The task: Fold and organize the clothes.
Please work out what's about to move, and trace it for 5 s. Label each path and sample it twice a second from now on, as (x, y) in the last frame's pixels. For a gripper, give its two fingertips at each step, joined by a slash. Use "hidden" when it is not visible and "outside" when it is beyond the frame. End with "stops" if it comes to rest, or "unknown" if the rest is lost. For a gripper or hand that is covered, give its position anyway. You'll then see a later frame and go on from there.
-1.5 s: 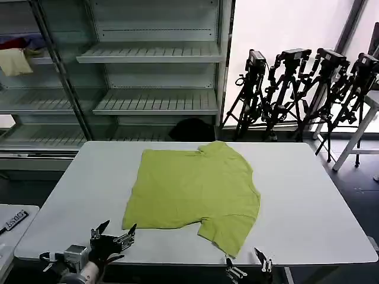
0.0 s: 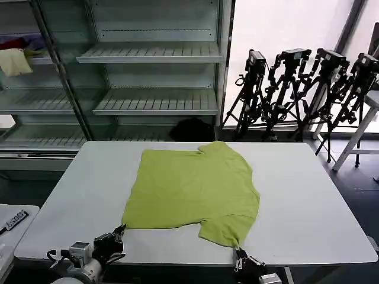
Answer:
green T-shirt: (196, 192) (197, 187) (198, 182) (197, 178) (195, 175) stops
robot's left gripper: (123, 224)/(124, 224) (123, 214)/(123, 214) (128, 189)/(128, 189) (133, 171)/(133, 171) (132, 172)/(132, 172) (124, 173)/(144, 172) (119, 176)/(139, 176) (124, 188)/(144, 189) (122, 187)/(141, 187) (131, 191)/(132, 191) (132, 192)/(133, 192)
robot's right gripper: (239, 242)/(239, 242) (245, 225)/(245, 225) (250, 201)/(250, 201) (244, 180)/(244, 180) (237, 170)/(237, 170) (229, 176)/(248, 168) (238, 183)/(257, 176) (245, 202)/(264, 197) (246, 199)/(265, 195) (254, 196)/(255, 195) (255, 196)/(255, 196)

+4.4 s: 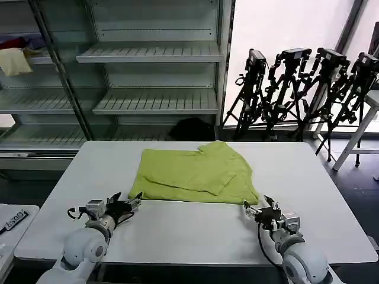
green T-shirt: (195, 175) (195, 175) (196, 175) (195, 180) (196, 189) (196, 191) (197, 192) (197, 192) (195, 194) (193, 202) (190, 211)
robot's left gripper: (127, 191)/(136, 190) (132, 192)/(133, 192) (132, 191)/(132, 191) (122, 197)/(122, 197) (121, 215)/(121, 215) (113, 211)/(135, 212) (124, 203)/(124, 203) (127, 203)/(127, 203) (126, 202)/(126, 202) (119, 222)/(119, 222) (108, 241)/(108, 241)
robot's right gripper: (248, 196)/(260, 194) (255, 197)/(255, 197) (257, 194)/(257, 194) (260, 205)/(260, 205) (257, 225)/(257, 225) (257, 230)/(257, 230) (256, 229)/(256, 229) (256, 228)/(256, 228) (258, 225)/(258, 225) (258, 235)/(258, 235) (263, 245)/(263, 245)

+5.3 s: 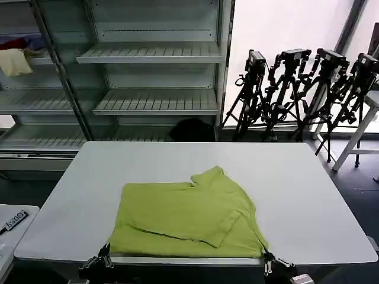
robot's left gripper: (107, 242)/(108, 242) (88, 245)/(116, 244) (81, 217)/(111, 216) (100, 183)/(127, 185) (114, 175)/(136, 177) (118, 176)/(138, 178) (117, 178)/(136, 180) (127, 183)/(127, 183) (130, 186)/(130, 186) (133, 183)/(133, 183) (132, 180)/(132, 180)
robot's right gripper: (254, 254)/(276, 246) (259, 253)/(282, 247) (268, 216)/(294, 211) (263, 184)/(287, 180) (232, 169)/(251, 165) (211, 166)/(228, 161) (211, 168)/(227, 163) (210, 170)/(226, 165) (218, 170)/(218, 170) (219, 168)/(219, 168) (222, 165)/(222, 165)

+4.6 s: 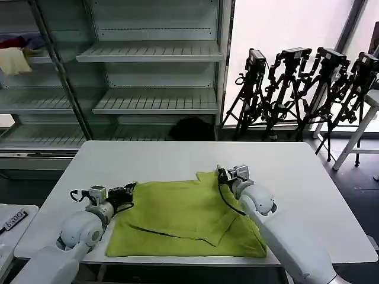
green T-shirt: (188, 218) (188, 215) (188, 221) (188, 226) (188, 230) (189, 230) (189, 230) (188, 229) (186, 228) (183, 227) (176, 225)
robot's left gripper: (134, 182)/(134, 182) (131, 180)/(131, 180) (130, 188)/(130, 188) (126, 196)/(126, 196) (117, 205)/(132, 208) (107, 213)/(130, 219) (107, 212)/(132, 216) (114, 215)/(136, 211) (130, 218)/(130, 218) (137, 220)/(137, 220) (114, 203)/(114, 203)
robot's right gripper: (219, 167)/(219, 167) (224, 165)/(224, 165) (235, 177)/(235, 177) (239, 196)/(239, 196) (233, 213)/(247, 206) (240, 223)/(261, 216) (256, 213)/(280, 209) (257, 206)/(282, 201) (257, 203)/(282, 198) (257, 203)/(282, 198) (258, 200)/(283, 196)

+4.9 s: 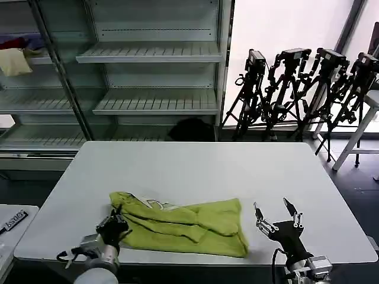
green T-shirt: (178, 225) (165, 221) (152, 217) stops
robot's left gripper: (122, 206)/(122, 206) (69, 190)/(69, 190) (124, 184)/(124, 184) (156, 199)/(171, 200) (160, 196)/(182, 202) (157, 199)/(180, 206) (114, 200)/(135, 201) (113, 206)/(134, 203) (115, 214)/(135, 211) (132, 215)/(132, 215) (134, 213)/(134, 213)

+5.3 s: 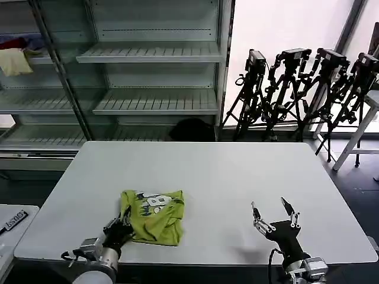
green T-shirt: (152, 217) (96, 191) (99, 192) (135, 207) (141, 208) (142, 208) (142, 208) (144, 208) (145, 208) (149, 207) (185, 202)
robot's left gripper: (129, 208)/(129, 208) (82, 184)/(82, 184) (105, 173)/(105, 173) (151, 193)/(170, 202) (155, 176)/(177, 185) (131, 185)/(155, 193) (111, 188)/(137, 193) (109, 191)/(135, 195) (110, 192)/(136, 197) (110, 194)/(136, 198) (113, 194)/(138, 199)
robot's right gripper: (256, 201)/(281, 196) (255, 200)/(279, 196) (257, 201)/(282, 197) (256, 201)/(281, 197) (252, 202)/(276, 197) (211, 200)/(231, 195) (166, 201)/(185, 194) (164, 208)/(181, 202) (177, 204)/(179, 204) (179, 200)/(179, 200) (209, 194)/(209, 194)

